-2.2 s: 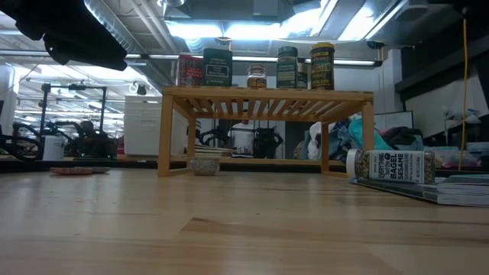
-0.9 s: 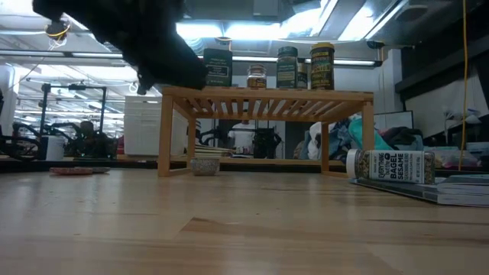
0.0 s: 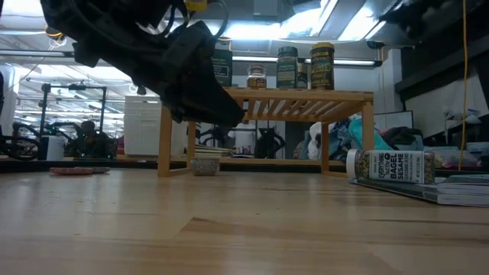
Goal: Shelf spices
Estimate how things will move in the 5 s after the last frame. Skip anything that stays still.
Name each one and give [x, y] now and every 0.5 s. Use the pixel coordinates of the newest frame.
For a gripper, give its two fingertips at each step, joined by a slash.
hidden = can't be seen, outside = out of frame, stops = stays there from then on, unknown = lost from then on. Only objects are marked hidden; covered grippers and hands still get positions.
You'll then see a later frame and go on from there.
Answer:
robot's left gripper: [239, 124]/[244, 118] [237, 126]/[242, 120] [241, 128]/[246, 123] [295, 152]/[302, 151] [317, 143]/[319, 143] [317, 141]/[318, 141] [349, 133]/[349, 133] [336, 151]/[336, 151] [342, 150]/[342, 150] [355, 165]/[355, 165] [345, 161]/[345, 161]
robot's right gripper: outside/[376, 18] [361, 1]/[352, 24] [400, 32]/[397, 51] [417, 74]/[415, 83] [426, 111]/[424, 111] [422, 118]/[422, 117] [422, 118]/[422, 117] [424, 143]/[424, 143] [420, 150]/[420, 150] [429, 156]/[429, 156] [431, 158]/[431, 158]

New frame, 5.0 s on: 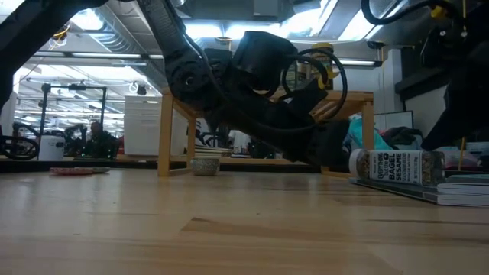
bagel sesame seasoning jar: [397, 167] [395, 166] [412, 157] [416, 154] [422, 148] [423, 139] [423, 137] [404, 149] [389, 159] stops
robot's left gripper: [345, 161]/[345, 161] [354, 155]/[354, 155] [375, 133]/[375, 133] [377, 126]/[377, 126] [389, 112]/[389, 112] [410, 95]/[410, 95] [417, 92]/[417, 92] [410, 115]/[410, 115] [394, 108]/[394, 108] [369, 117]/[369, 117] [372, 135]/[372, 135]
robot's right gripper: [431, 158]/[431, 158] [426, 164]/[426, 164] [474, 192]/[474, 192] [466, 192]/[466, 191] [466, 192]/[466, 192] [467, 192]/[467, 192] [469, 193]/[469, 193] [436, 184]/[436, 184] [435, 174]/[435, 174] [422, 142]/[422, 142] [409, 134]/[409, 134]

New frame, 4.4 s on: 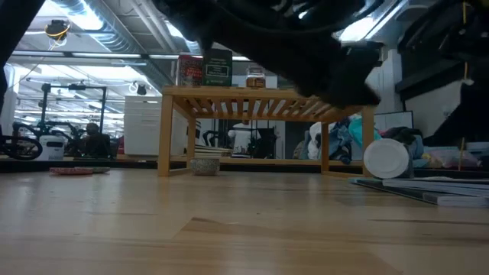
robot's left gripper: [378, 100]/[378, 100] [365, 141]/[365, 141] [389, 144]/[389, 144] [384, 147]/[384, 147] [390, 166]/[390, 166] [394, 151]/[394, 151] [360, 173]/[360, 173] [354, 173]/[354, 173] [356, 178]/[356, 178] [362, 167]/[362, 167] [375, 154]/[375, 154]
robot's right gripper: [429, 143]/[429, 143] [411, 136]/[411, 135] [405, 130]/[405, 130] [398, 144]/[398, 144] [394, 153]/[394, 153] [396, 155]/[396, 155] [393, 150]/[393, 150] [386, 140]/[386, 140] [388, 141]/[388, 141] [389, 150]/[389, 150] [389, 154]/[389, 154]

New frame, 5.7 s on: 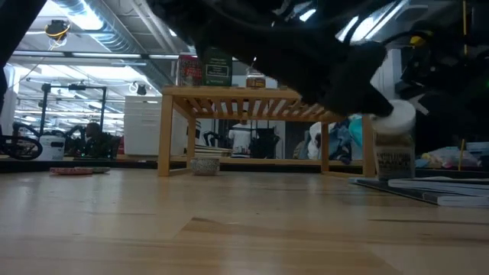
robot's left gripper: [383, 116]/[383, 116] [381, 106]/[381, 106] [381, 106]/[381, 106] [384, 96]/[384, 96] [384, 95]/[384, 95] [391, 78]/[391, 78] [378, 57]/[378, 57] [319, 66]/[319, 66] [227, 68]/[227, 68] [121, 73]/[121, 73] [102, 119]/[102, 119]
robot's right gripper: [394, 162]/[394, 162] [400, 169]/[400, 169] [402, 171]/[402, 171] [403, 172]/[403, 172] [404, 174]/[404, 174] [403, 172]/[403, 172] [405, 162]/[405, 162] [415, 105]/[415, 105] [444, 92]/[444, 92] [450, 87]/[450, 88] [444, 75]/[444, 75]

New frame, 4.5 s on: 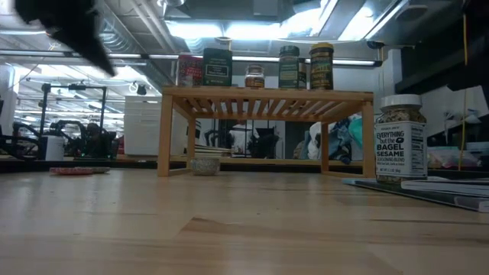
robot's left gripper: [121, 73]/[121, 73] [102, 119]/[102, 119] [101, 138]/[101, 138] [101, 138]/[101, 138] [101, 138]/[101, 138] [105, 109]/[105, 109] [137, 64]/[137, 64] [137, 53]/[137, 53] [124, 75]/[124, 75] stops
robot's right gripper: [450, 87]/[450, 88] [444, 75]/[444, 75] [443, 72]/[442, 73] [430, 63]/[430, 64] [420, 57]/[420, 58] [417, 54]/[417, 55] [417, 54]/[417, 54] [417, 54]/[417, 54] [417, 49]/[417, 50] [423, 54]/[423, 55] [406, 58]/[406, 58]

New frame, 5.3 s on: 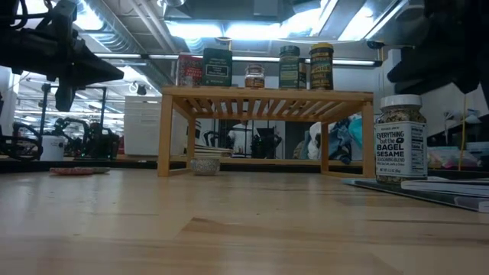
bagel sesame seasoning jar: [401, 141] [401, 141] [401, 141] [401, 140] [400, 140] [401, 140] [402, 140] [404, 141] [403, 130] [395, 83] [390, 24]
robot's right gripper: [388, 78]/[389, 79] [383, 69]/[388, 85] [383, 79]/[396, 105] [393, 87]/[407, 113] [384, 100]/[404, 116] [383, 118]/[406, 129] [385, 119]/[407, 131] [389, 132]/[410, 139] [390, 130]/[406, 135] [383, 82]/[397, 82] [381, 16]/[391, 20]

